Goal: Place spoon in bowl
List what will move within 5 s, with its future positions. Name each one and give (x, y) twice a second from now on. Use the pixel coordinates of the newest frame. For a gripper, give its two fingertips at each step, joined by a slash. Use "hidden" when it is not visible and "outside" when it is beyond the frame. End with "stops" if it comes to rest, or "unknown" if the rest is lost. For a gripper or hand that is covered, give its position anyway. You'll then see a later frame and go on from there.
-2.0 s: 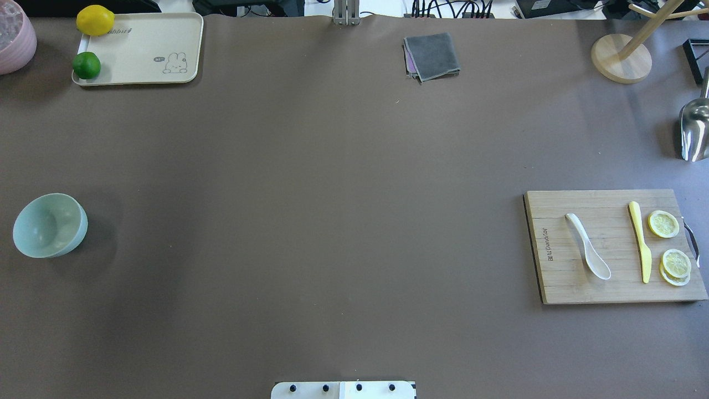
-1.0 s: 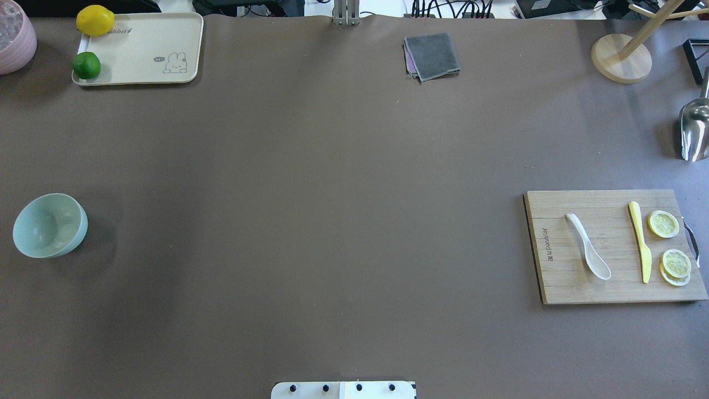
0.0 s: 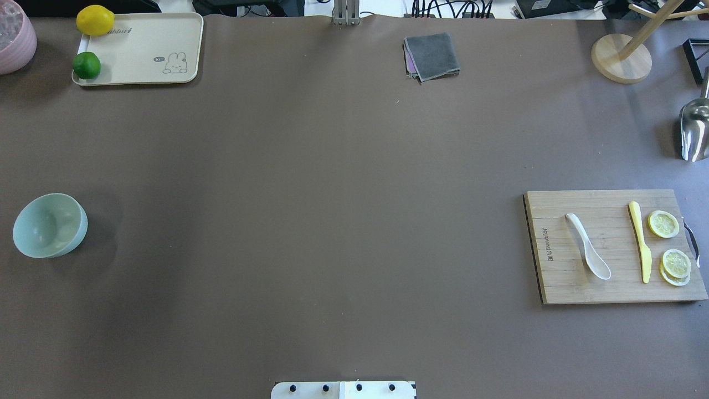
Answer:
light green bowl: (50, 226) (50, 226) (50, 226) (50, 226) (50, 226) (50, 226) (50, 226) (50, 226) (51, 226) (74, 217) (146, 182)
robot's left gripper: outside outside outside outside outside outside outside/(21, 198) (11, 210)/(40, 218) (23, 219)/(39, 223) (41, 228)/(42, 228) (93, 188)/(94, 187)

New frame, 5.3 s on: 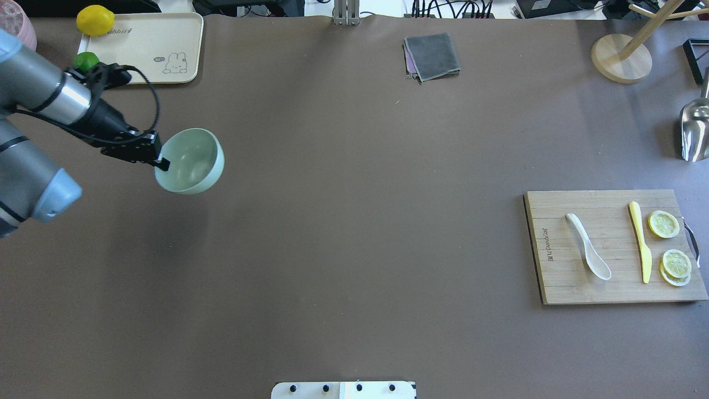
light green bowl: (189, 161) (281, 160) (334, 176) (342, 186) stops
robot's left gripper: (160, 167)/(161, 166) (257, 161)/(259, 161) (313, 178)/(315, 178) (312, 189)/(315, 189) (282, 162)/(317, 161) (196, 107)/(239, 103) (158, 85)/(202, 83) (154, 81)/(198, 80) stops
robot's right gripper: outside outside outside outside outside (656, 159)/(697, 158) (585, 204)/(623, 196) (566, 225)/(600, 214) (562, 228)/(591, 219) (568, 227)/(579, 223) (563, 221)/(570, 218)

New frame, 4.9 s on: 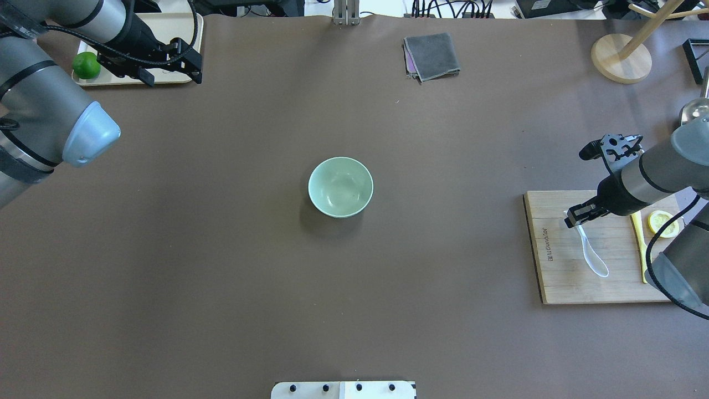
white ceramic spoon: (588, 247) (549, 213) (452, 160) (407, 159) (374, 170) (341, 180) (336, 182) stops
robot's left gripper: (155, 81)/(199, 79) (150, 77)/(194, 74) (116, 74)/(160, 73) (92, 74)/(137, 73) (83, 74)/(128, 73) (82, 74)/(127, 73) (78, 67)/(123, 65) (51, 50)/(98, 47) outside/(27, 57) outside outside
robot's right gripper: (566, 223)/(572, 221) (534, 191)/(541, 189) (432, 124)/(440, 125) (349, 124)/(358, 124) (326, 147)/(334, 147) (318, 150)/(332, 149) (318, 132)/(360, 129) (477, 66)/(516, 65) (640, 54)/(678, 50) outside outside

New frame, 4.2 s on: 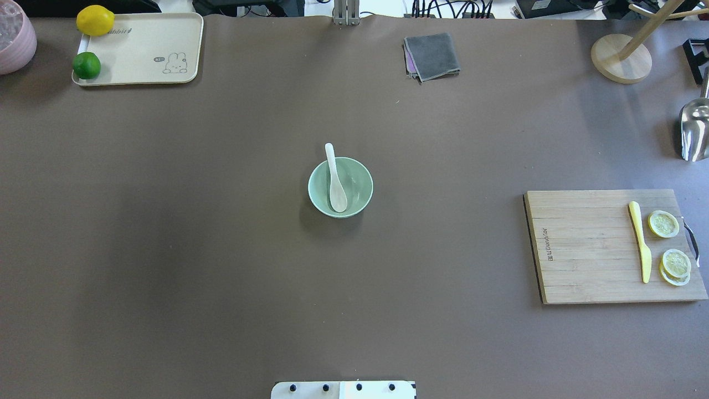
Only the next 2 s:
robot's right gripper: (696, 63)/outside outside outside outside outside

